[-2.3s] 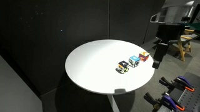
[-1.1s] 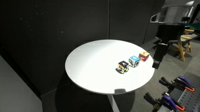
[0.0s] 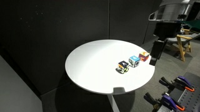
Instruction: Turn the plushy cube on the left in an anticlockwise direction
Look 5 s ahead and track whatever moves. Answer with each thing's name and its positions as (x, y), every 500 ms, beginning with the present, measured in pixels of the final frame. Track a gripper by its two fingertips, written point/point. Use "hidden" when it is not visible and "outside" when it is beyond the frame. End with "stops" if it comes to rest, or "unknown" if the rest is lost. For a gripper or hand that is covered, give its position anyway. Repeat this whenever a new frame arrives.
gripper: (157, 59)/(153, 65) (153, 55)/(147, 59) (149, 51)/(143, 56) (146, 50)/(138, 54) (143, 48)/(135, 52) (141, 47)/(133, 51) (139, 48)/(130, 51) (133, 49)/(125, 51) (131, 49)/(123, 52) stops

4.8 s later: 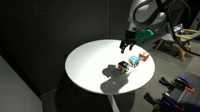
gripper: (130, 50)/(123, 53) (130, 50)/(123, 53) (129, 50)/(122, 52) (128, 51)/(120, 53) (128, 54)/(121, 57) (129, 56)/(122, 60) (130, 57)/(123, 60) (130, 59)/(123, 62) (129, 60)/(122, 63) (128, 61)/(121, 64) (127, 62)/(121, 65)

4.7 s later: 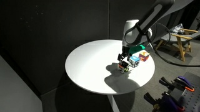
black plush cube with letter A: (123, 67) (123, 67) (123, 67) (123, 67) (123, 67) (123, 67) (122, 66) (123, 62) (125, 61) (127, 61) (127, 61)
gripper: (128, 61)/(121, 64) (127, 62)/(120, 65) (128, 62)/(121, 65) (128, 62)/(121, 65) (128, 62)/(122, 66) (126, 63)/(122, 65) (124, 63)/(123, 63) (124, 59)/(124, 59) (127, 57)/(127, 57) stops

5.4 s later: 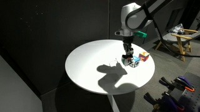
black plush cube with letter A: (127, 60) (127, 60) (127, 60) (125, 60) (122, 58) (121, 59) (121, 60) (120, 62) (118, 65) (118, 66) (118, 67)
gripper: (128, 56)/(128, 57) (128, 56)/(128, 57) (128, 56)/(128, 57) (126, 55)/(126, 56) (123, 54)/(123, 55) (122, 54)/(123, 55) (122, 55)/(123, 56) (120, 58)/(121, 58) (119, 60)/(120, 61) (119, 62)/(120, 62) (119, 62)/(120, 63)

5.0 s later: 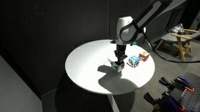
gripper: (119, 62)/(120, 63) (117, 60)/(122, 63) (116, 57)/(123, 62) (118, 54)/(124, 59) (122, 52)/(127, 57) (127, 50)/(129, 55) (130, 49)/(129, 54) (130, 47)/(126, 52) (133, 49)/(128, 54) (139, 49)/(133, 53) (142, 48)/(136, 52)

